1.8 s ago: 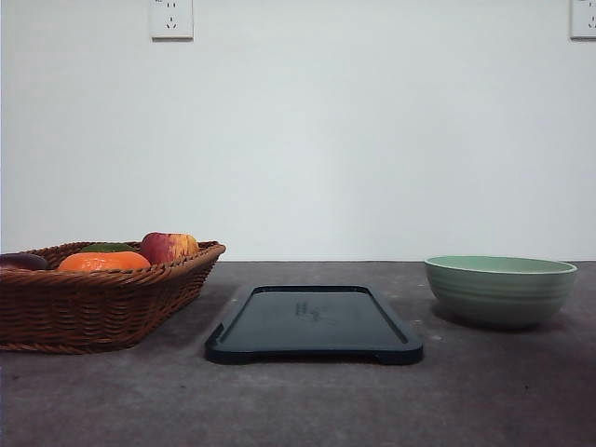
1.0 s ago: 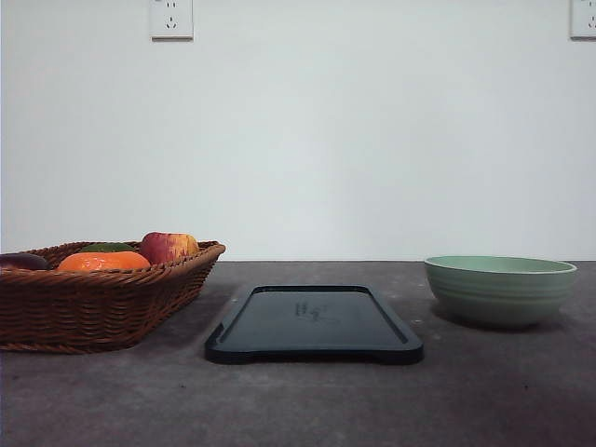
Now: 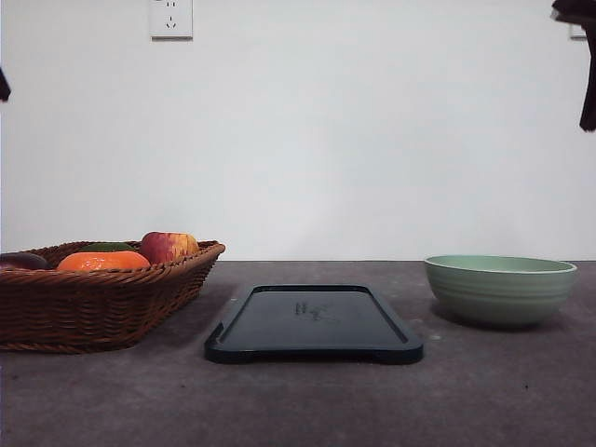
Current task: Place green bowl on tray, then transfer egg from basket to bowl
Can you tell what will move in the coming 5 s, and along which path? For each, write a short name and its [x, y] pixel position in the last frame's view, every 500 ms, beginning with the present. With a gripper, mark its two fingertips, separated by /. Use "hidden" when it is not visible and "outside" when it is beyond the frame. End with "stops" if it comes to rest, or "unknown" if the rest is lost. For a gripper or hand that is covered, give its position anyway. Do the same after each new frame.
green bowl: [501, 291] [501, 291] [501, 291] [501, 291] [433, 278] [365, 266] [301, 254] [302, 267] [303, 279] [304, 288] [304, 288]
robot's left gripper: [4, 96]/[4, 96] outside/[32, 94] outside/[33, 93] outside/[34, 92] outside/[34, 92] outside/[34, 92] outside/[34, 92] outside/[34, 92] outside/[34, 92] [0, 106]/[36, 92] [59, 115]/[92, 99]
robot's right gripper: [584, 133]/[585, 133] [576, 150]/outside [578, 198]/outside [547, 266]/[565, 269] [542, 243]/[542, 243] [433, 173]/[433, 173] [348, 243]/[348, 243] [345, 277]/[358, 280] [349, 226]/[367, 229] [424, 241]/[445, 243] [505, 242]/[528, 243]

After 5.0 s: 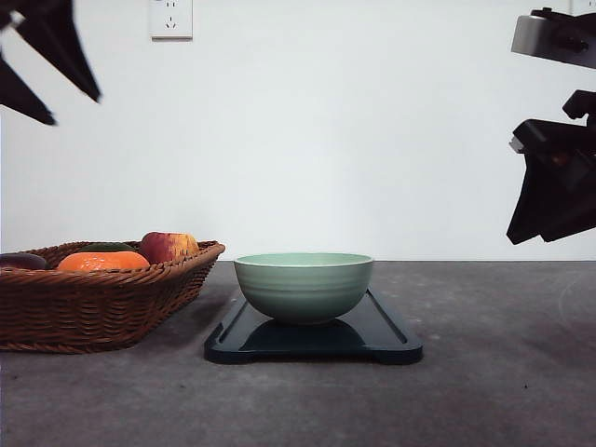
brown egg: hidden hidden hidden hidden hidden [94, 261] [131, 188] [195, 185] [263, 236] [302, 264] hidden
robot's left gripper: [59, 115]/[92, 99] [97, 228]/[134, 221] [90, 283]/[128, 279] [94, 292]/[132, 289] [99, 298]/[124, 296] [96, 299]/[120, 297] [102, 209]/[126, 206] [248, 137]/[268, 125] [305, 239]/[328, 234] [308, 278]/[331, 275] [312, 296]/[345, 293]

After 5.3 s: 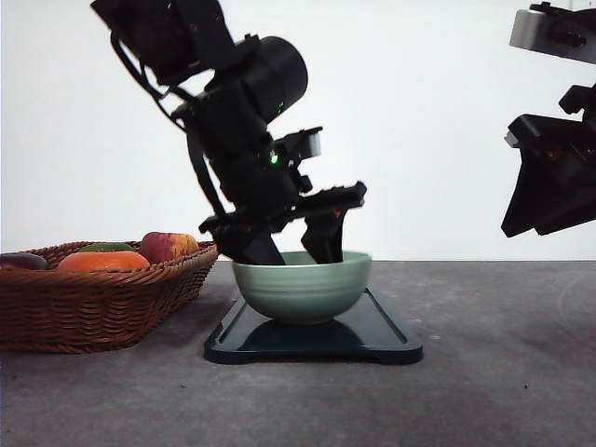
robot's left gripper: [309, 294]/[344, 291] [299, 209]/[332, 202] [192, 172]/[225, 163] [34, 197]/[72, 186] [11, 208]/[11, 208] [11, 209]/[11, 209] outside outside outside stops
robot's right gripper: [500, 233]/[523, 234] [500, 233]/[523, 234] [500, 233]/[523, 234] [496, 233]/[519, 235] [507, 235]/[508, 235] [501, 225]/[503, 225] [501, 225]/[503, 225] [501, 225]/[503, 225] [501, 225]/[503, 225] [510, 207]/[511, 207] outside

